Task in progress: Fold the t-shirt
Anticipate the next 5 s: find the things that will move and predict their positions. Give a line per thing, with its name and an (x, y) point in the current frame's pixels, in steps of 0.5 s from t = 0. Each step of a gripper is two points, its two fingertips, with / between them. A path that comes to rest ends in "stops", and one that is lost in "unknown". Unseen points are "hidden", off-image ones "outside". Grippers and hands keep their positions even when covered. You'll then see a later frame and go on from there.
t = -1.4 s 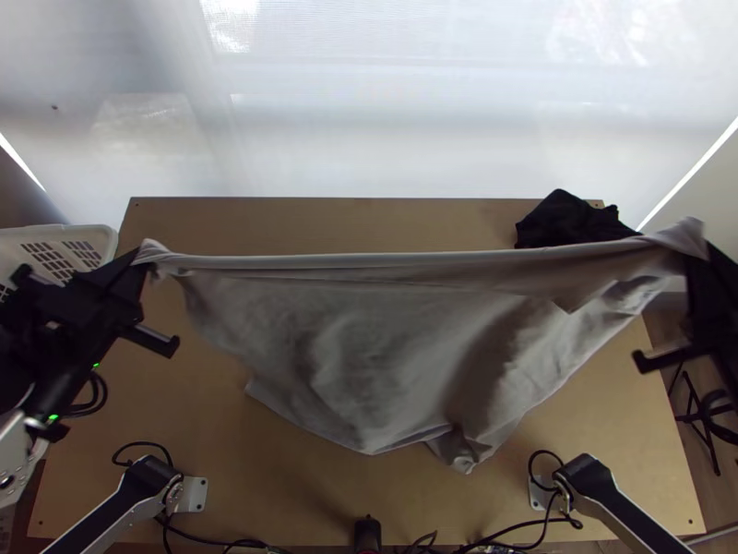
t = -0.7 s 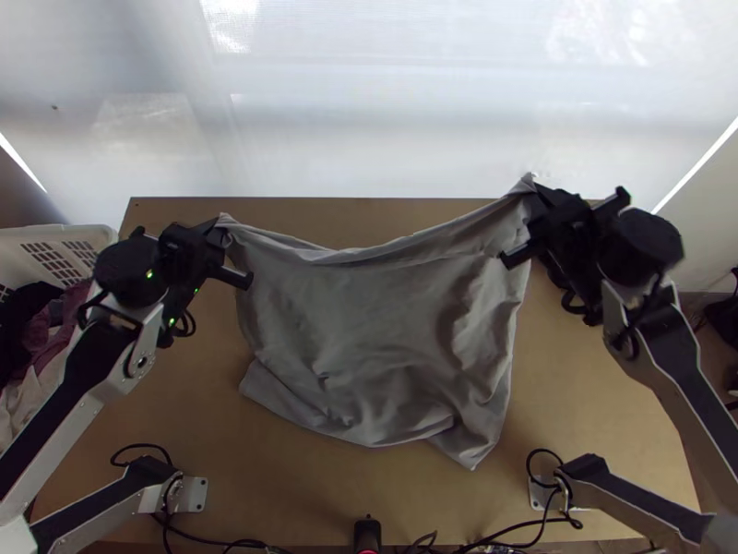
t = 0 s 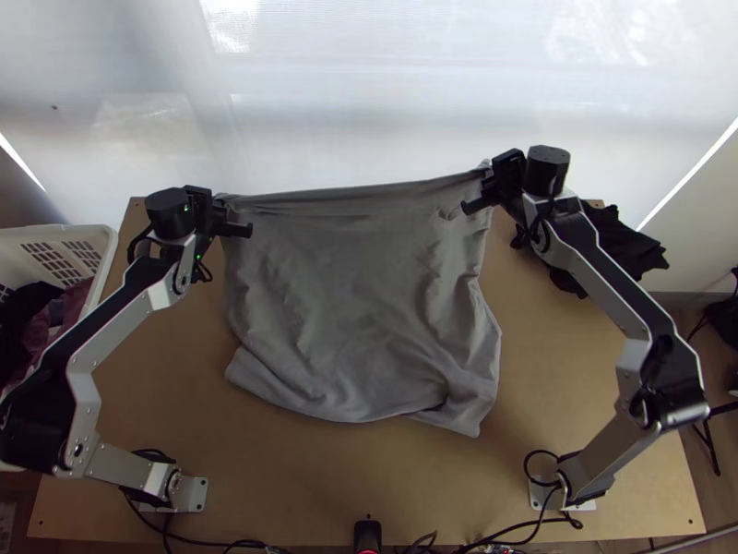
grey t-shirt: (363, 300) (363, 298) (362, 297) (362, 296) (362, 297) (363, 300) (363, 301) (363, 308) (365, 318) stops
robot's left gripper: (222, 199)/(222, 199) (238, 202)/(238, 202) (246, 199)/(246, 199) (250, 200)/(250, 200) (250, 205)/(250, 205) (242, 221)/(242, 221) (240, 224)/(240, 224) (241, 237)/(241, 237) (241, 261)/(241, 261) (241, 276)/(241, 276) (241, 286)/(241, 286)
robot's right gripper: (484, 166)/(485, 166) (470, 167)/(471, 167) (465, 169)/(466, 169) (461, 172)/(462, 172) (464, 173)/(464, 173) (463, 181)/(464, 181) (465, 186)/(465, 186) (472, 204)/(472, 204) (473, 233)/(474, 233) (470, 255)/(470, 255) (473, 272)/(474, 272)

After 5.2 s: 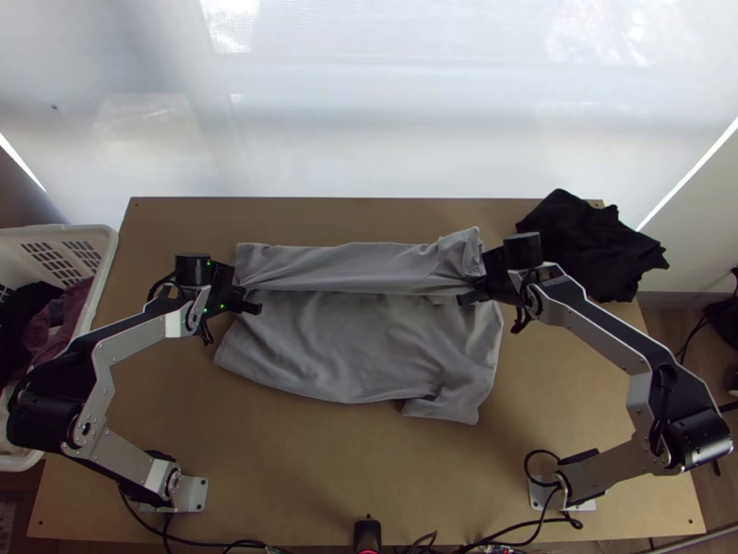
robot's left gripper: (243, 293)/(243, 293) (228, 288)/(250, 295) (200, 330)/(228, 339) (207, 355)/(234, 363) (222, 360)/(231, 362) (230, 357)/(230, 357) (231, 360)/(231, 360) (232, 362)/(232, 362) (231, 365)/(231, 365) (230, 376)/(230, 376) (232, 383)/(232, 383)
robot's right gripper: (473, 281)/(474, 281) (457, 276)/(490, 264) (466, 268)/(505, 252) (460, 296)/(499, 275) (461, 307)/(499, 284) (456, 339)/(490, 311) (442, 414)/(462, 375) (437, 444)/(447, 404) (441, 395)/(441, 393) (447, 341)/(447, 341) (438, 342)/(455, 318)

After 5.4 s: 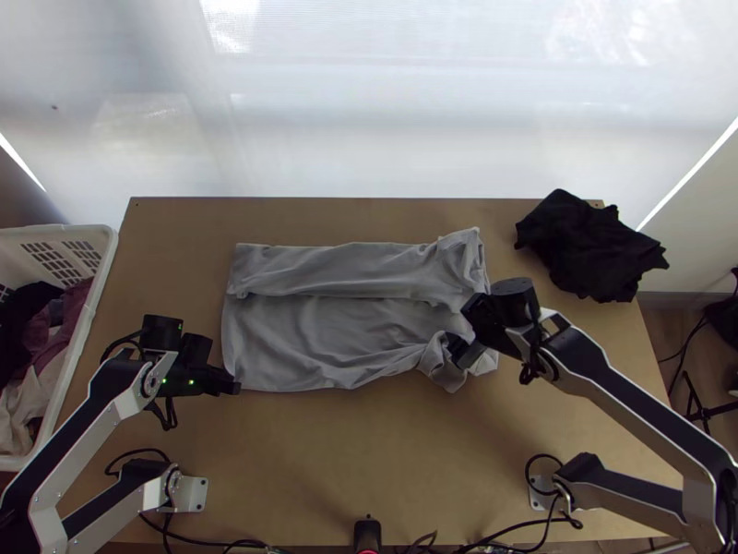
robot's left gripper: (233, 383)/(233, 383) (233, 384)/(233, 384) (233, 385)/(233, 385) (233, 386)/(233, 386) (233, 386)/(233, 386) (224, 379)/(224, 379) (211, 378)/(211, 378) (193, 369)/(193, 369) (190, 357)/(190, 357) (201, 310)/(201, 310) (214, 287)/(214, 287)
robot's right gripper: (444, 335)/(472, 304) (447, 375)/(473, 337) (435, 385)/(456, 346) (430, 359)/(438, 345) (434, 352)/(434, 352) (457, 354)/(458, 354) (482, 349)/(482, 349) (505, 335)/(505, 335) (506, 325)/(506, 324) (485, 295)/(485, 295) (478, 257)/(478, 257)

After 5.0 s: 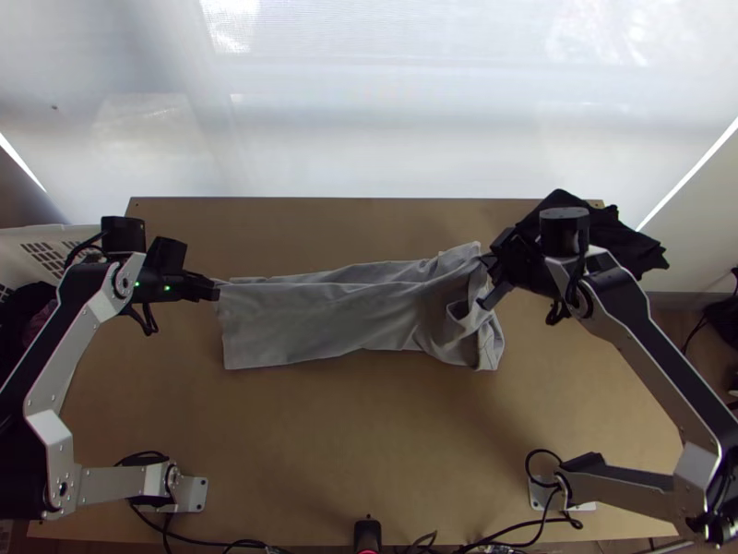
grey t-shirt: (364, 313) (366, 308) (366, 306) (367, 304) (367, 304) (367, 304) (367, 304) (367, 304) (367, 304) (367, 302) (370, 297)
robot's left gripper: (214, 287)/(214, 287) (220, 284)/(220, 284) (224, 279)/(224, 279) (230, 274)/(230, 274) (220, 271)/(247, 275) (201, 297)/(232, 299) (212, 306)/(243, 308) (219, 307)/(249, 310) (227, 311)/(254, 315) (247, 306)/(248, 306) (259, 275)/(260, 275)
robot's right gripper: (478, 257)/(478, 257) (470, 236)/(470, 236) (459, 226)/(459, 226) (460, 230)/(460, 230) (451, 236)/(478, 213) (433, 230)/(463, 202) (413, 285)/(437, 257) (411, 305)/(433, 278) (411, 300)/(434, 274) (412, 301)/(435, 275) (416, 308)/(439, 283)

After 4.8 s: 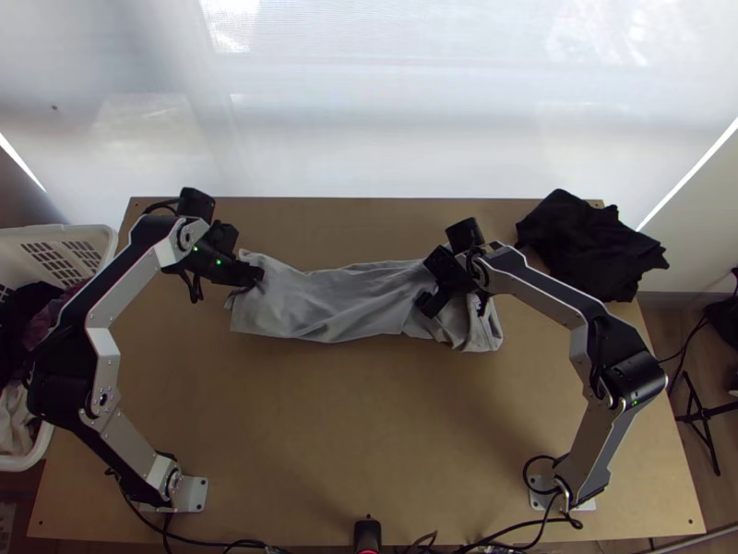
grey t-shirt: (368, 300) (374, 293) (390, 291) (415, 290) (428, 292) (430, 295) stops
robot's left gripper: (252, 286)/(253, 287) (278, 257)/(278, 258) (319, 246)/(320, 246) (372, 241)/(373, 241) (424, 253)/(425, 253) (453, 265)/(454, 265) (459, 285)/(472, 292) (423, 238)/(452, 251) (359, 261)/(389, 273) (354, 278)/(383, 292) (357, 277)/(386, 292)
robot's right gripper: (414, 305)/(437, 280) (418, 311)/(441, 286) (422, 276)/(450, 248) (489, 255)/(528, 229) (522, 270)/(565, 245) (532, 276)/(576, 253) (530, 277)/(573, 256) (505, 267)/(544, 244) (434, 271)/(463, 243) (453, 293)/(482, 268) (504, 315)/(537, 293)

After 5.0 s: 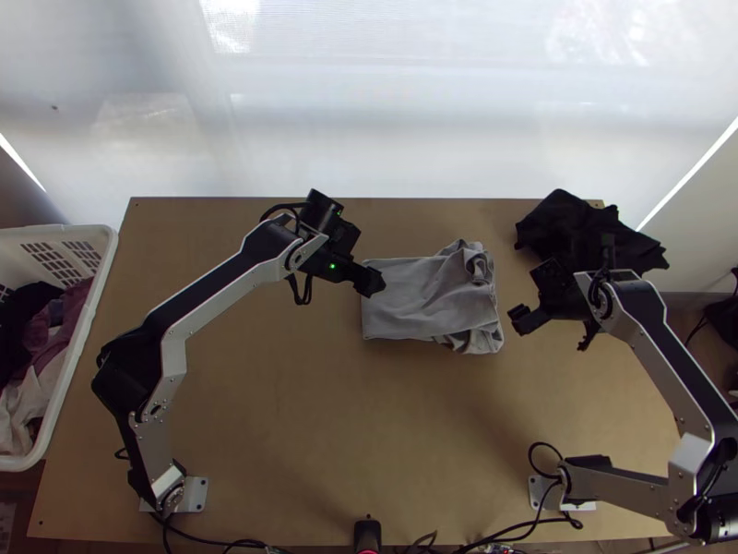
grey t-shirt: (432, 299) (432, 299) (432, 299) (432, 299) (432, 299) (432, 299) (432, 299) (432, 296) (431, 293) (432, 289) (441, 280)
robot's left gripper: (357, 277)/(386, 292) (360, 281)/(388, 297) (360, 283)/(387, 299) (358, 284)/(385, 302) (337, 268)/(367, 284) (302, 262)/(334, 278) (289, 264)/(321, 279) (286, 264)/(319, 278) (284, 262)/(317, 277) stops
robot's right gripper: (504, 315)/(537, 293) (456, 281)/(487, 257) (466, 271)/(497, 253) (484, 263)/(517, 249) (447, 271)/(479, 242) (414, 349)/(429, 306) (427, 353)/(436, 311) (423, 347)/(431, 307) (424, 330)/(433, 293) (425, 295)/(427, 291) (431, 266)/(434, 261)

